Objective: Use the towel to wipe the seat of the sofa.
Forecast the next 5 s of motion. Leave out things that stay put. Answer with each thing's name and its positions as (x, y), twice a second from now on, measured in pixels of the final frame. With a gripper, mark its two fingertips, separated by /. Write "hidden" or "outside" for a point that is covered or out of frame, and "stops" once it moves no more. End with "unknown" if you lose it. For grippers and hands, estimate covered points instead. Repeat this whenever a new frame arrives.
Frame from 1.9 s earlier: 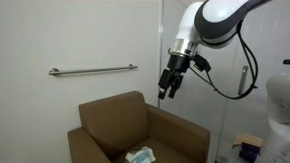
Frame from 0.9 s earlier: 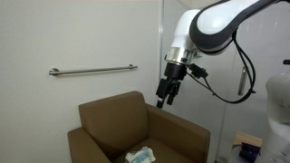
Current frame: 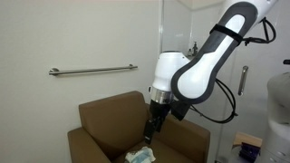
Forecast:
gripper: (157, 132)/(148, 142) (158, 123)/(149, 132) (161, 127)/(151, 135) (161, 136)/(152, 144) (154, 146)/(144, 154) (145, 149)/(136, 157) (147, 151)/(138, 159) (145, 151)/(135, 157) (145, 155)/(137, 160) (142, 160)/outside (139, 161)/(138, 161)

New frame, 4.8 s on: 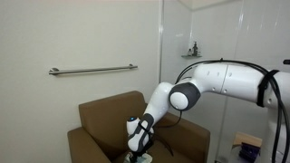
white and blue towel: (139, 159) (146, 159) (154, 158) (160, 157) (139, 149) (148, 160) (155, 159) (162, 158) (165, 157) (144, 150) (143, 156)
gripper: (140, 161)/(138, 161) (141, 161)/(140, 161) (157, 159)/(157, 160) (162, 158)/(162, 159) (141, 146)/(140, 146) (151, 160)/(150, 161) (156, 161)/outside (173, 161)/(172, 161) (168, 156)/(168, 157) (140, 144)/(140, 144) (145, 155)/(145, 155)

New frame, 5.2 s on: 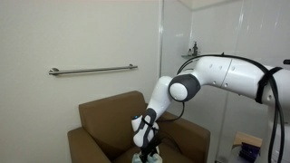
white and blue towel: (147, 160) (153, 161) (173, 161) (164, 156) (142, 147) (147, 156) (155, 161) (162, 161) (169, 161) (143, 151) (145, 156)
gripper: (151, 161)/(150, 161) outside outside (167, 157)/(166, 157) (142, 143)/(142, 144) (149, 157)/(149, 157) outside outside outside (142, 147)/(142, 148) (147, 155)/(147, 155)

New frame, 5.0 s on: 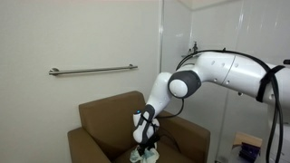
white and blue towel: (145, 156) (149, 160) (160, 161) (169, 160) (155, 152) (145, 150) (147, 155) (154, 160) (164, 161) (173, 161) (163, 157)
gripper: (147, 155)/(147, 155) (152, 161)/(151, 161) outside outside (163, 156)/(162, 156) (144, 144)/(143, 144) (150, 157)/(149, 157) outside outside outside (169, 161)/(168, 161)

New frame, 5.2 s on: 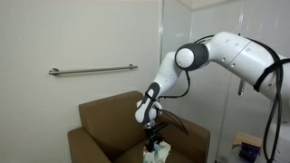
white and blue towel: (156, 154) (143, 148) (144, 153) (148, 160) (150, 161) (156, 161) (163, 161) (153, 155) (140, 147) (139, 149) (143, 155)
gripper: (158, 153)/(158, 154) (143, 142)/(142, 143) (146, 151)/(146, 151) outside outside outside outside (153, 155)/(153, 155) (139, 142)/(138, 143) (143, 147)/(142, 148) (149, 161)/(149, 161)

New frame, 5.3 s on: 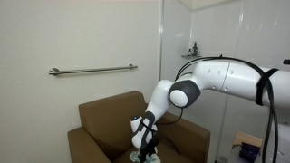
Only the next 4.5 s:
white and blue towel: (145, 159) (151, 158) (157, 158) (162, 157) (146, 150) (141, 151) (147, 154) (157, 156) (169, 159) (165, 158)
gripper: (149, 161)/(149, 161) (155, 161)/(154, 161) (170, 159)/(169, 159) (170, 159)/(170, 159) (148, 148)/(148, 148) (142, 147)/(142, 147) (152, 158)/(152, 158) (162, 159)/(161, 160) (176, 161)/(175, 161) (167, 157)/(167, 158)

